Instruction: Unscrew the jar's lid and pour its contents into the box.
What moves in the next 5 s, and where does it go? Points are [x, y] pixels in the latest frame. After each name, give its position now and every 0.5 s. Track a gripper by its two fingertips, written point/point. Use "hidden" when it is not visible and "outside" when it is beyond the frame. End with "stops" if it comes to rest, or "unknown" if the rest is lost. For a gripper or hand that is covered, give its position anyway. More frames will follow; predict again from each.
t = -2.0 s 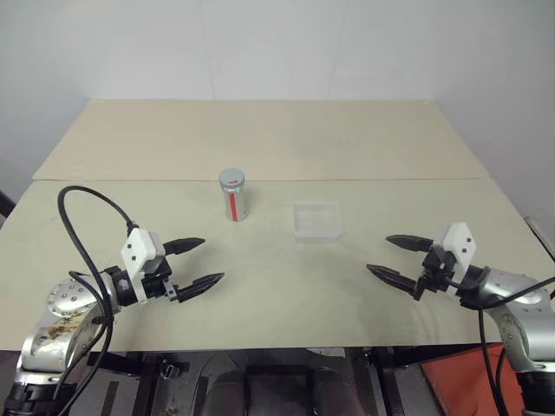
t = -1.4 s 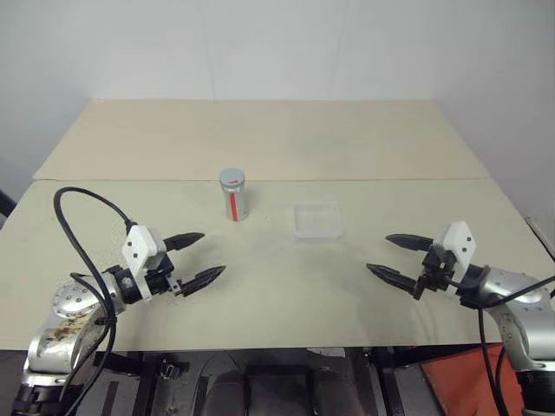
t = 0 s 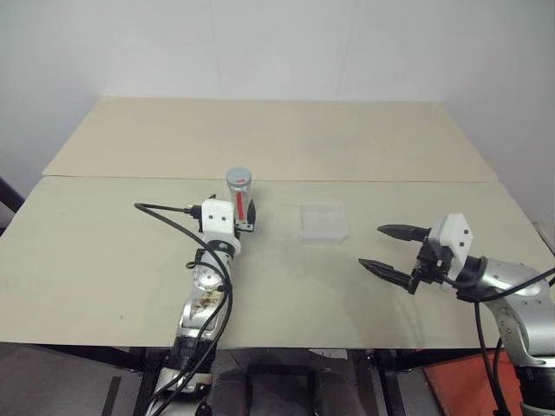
silver jar with red stripe: [239, 198] [239, 198] [239, 198] [240, 194] [252, 230] [275, 230] [275, 230] [275, 244] [272, 250] [254, 232] [258, 228]
gray lid with red arrow: [238, 177] [238, 177] [238, 177] [238, 175] [251, 207] [274, 210] [273, 210] [274, 224] [271, 233] [252, 211] [255, 208]
left gripper: [215, 194]/[251, 198] [221, 181]/[256, 185] [224, 177]/[256, 179] [230, 179]/[251, 183] [263, 206]/[267, 230] [284, 206]/[287, 236] [283, 206]/[285, 237] [284, 222]/[285, 251] [286, 234]/[284, 262] [264, 209]/[268, 237] [265, 207]/[269, 234]
right gripper: [376, 229]/[358, 259] [376, 228]/[357, 260] [378, 228]/[360, 260] [374, 210]/[352, 243] [304, 196]/[288, 235] [270, 192]/[255, 231] [268, 187]/[253, 225] [258, 209]/[258, 242] [250, 219]/[265, 257] [271, 191]/[264, 238] [255, 182]/[238, 221]

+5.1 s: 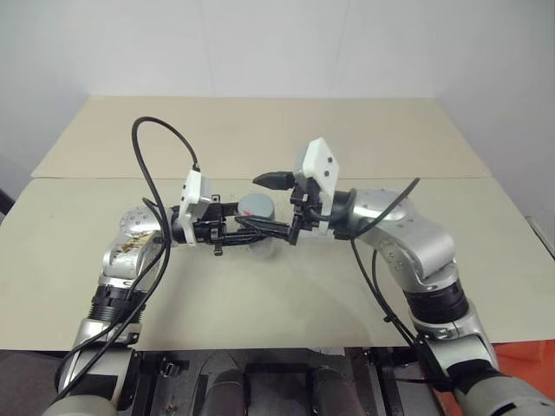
right gripper: [252, 181]/[234, 218] [255, 183]/[239, 221] [267, 184]/[252, 226] [258, 186]/[242, 230] [252, 182]/[238, 221] [280, 173]/[266, 210] [273, 176]/[260, 215] [245, 184]/[230, 223] [243, 184]/[230, 223] [253, 186]/[241, 224] [260, 184]/[247, 222]

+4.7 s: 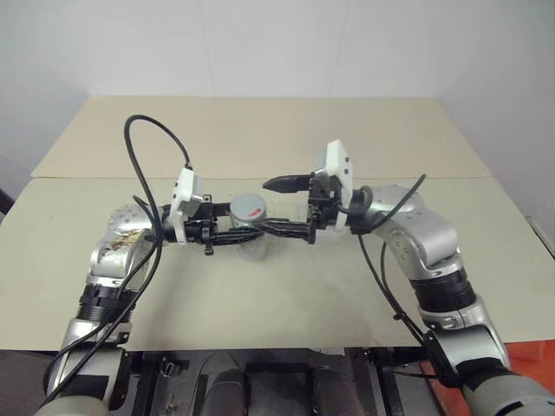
right gripper: [262, 186]/[250, 224] [258, 182]/[244, 221] [253, 178]/[239, 219] [248, 178]/[233, 218] [251, 180]/[236, 220] [255, 183]/[241, 223] [267, 183]/[253, 223] [280, 181]/[266, 220] [269, 182]/[255, 222] [246, 181]/[234, 223] [252, 181]/[239, 221]

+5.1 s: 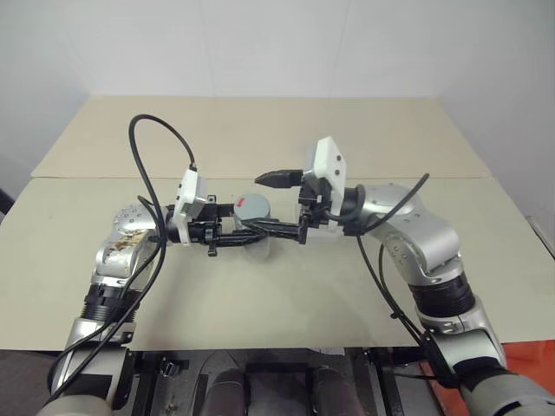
silver jar with red stripe: [254, 231] [253, 231] [253, 231] [254, 231] [255, 231] [255, 231] [254, 231] [255, 244] [249, 234] [247, 209] [250, 198]
gray lid with red arrow: [251, 209] [251, 209] [251, 210] [252, 210] [252, 211] [252, 211] [252, 211] [266, 200] [317, 181] [371, 227] [380, 240]
left gripper: [264, 207]/[268, 235] [263, 207]/[268, 234] [263, 208]/[268, 236] [263, 209]/[268, 237] [264, 209]/[268, 237] [264, 209]/[268, 237] [264, 209]/[268, 237] [266, 225]/[267, 252] [259, 216]/[261, 241] [254, 190]/[261, 214] [257, 178]/[265, 202]
right gripper: [254, 181]/[241, 222] [271, 185]/[257, 224] [283, 191]/[271, 231] [267, 191]/[252, 229] [255, 192]/[239, 229] [251, 192]/[236, 230] [249, 194]/[236, 227] [260, 185]/[252, 212] [314, 167]/[301, 190] [370, 216]/[354, 228] [385, 224]/[362, 239]

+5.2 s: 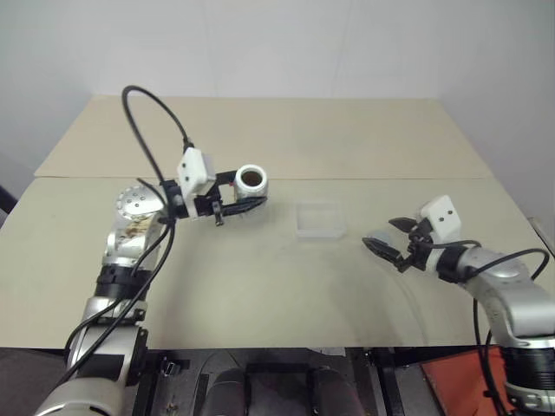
silver jar with red stripe: [251, 195] [303, 156] [300, 153] [289, 135] [261, 156] [277, 162] [321, 155] [325, 162] [291, 142] [256, 162] [247, 198]
left gripper: [258, 175]/[267, 198] [316, 161]/[323, 155] [308, 150]/[318, 155] [290, 120]/[303, 133] [253, 144]/[273, 151] [277, 158]/[292, 158] [332, 163]/[341, 159] [335, 171]/[343, 169] [300, 139]/[310, 138] [252, 150]/[271, 158] [240, 182]/[262, 189]
right gripper: [388, 221]/[362, 239] [361, 213]/[342, 236] [364, 214]/[344, 236] [367, 215]/[347, 236] [367, 213]/[345, 235] [365, 210]/[343, 232] [366, 207]/[343, 229] stops

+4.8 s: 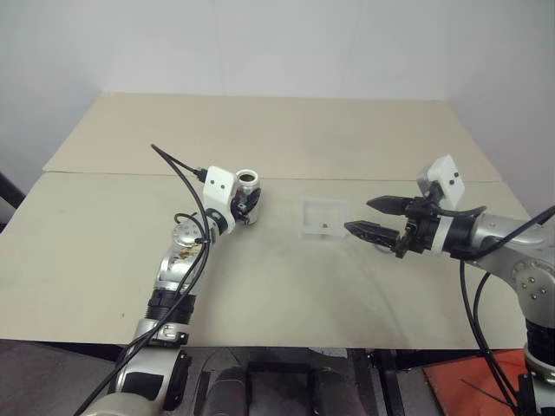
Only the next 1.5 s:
left gripper: [241, 183]/[260, 188] [238, 181]/[265, 190] [229, 189]/[257, 203] [216, 202]/[245, 224]
right gripper: [366, 203]/[343, 224] [365, 204]/[343, 226] [363, 210]/[341, 233] [364, 220]/[343, 243]

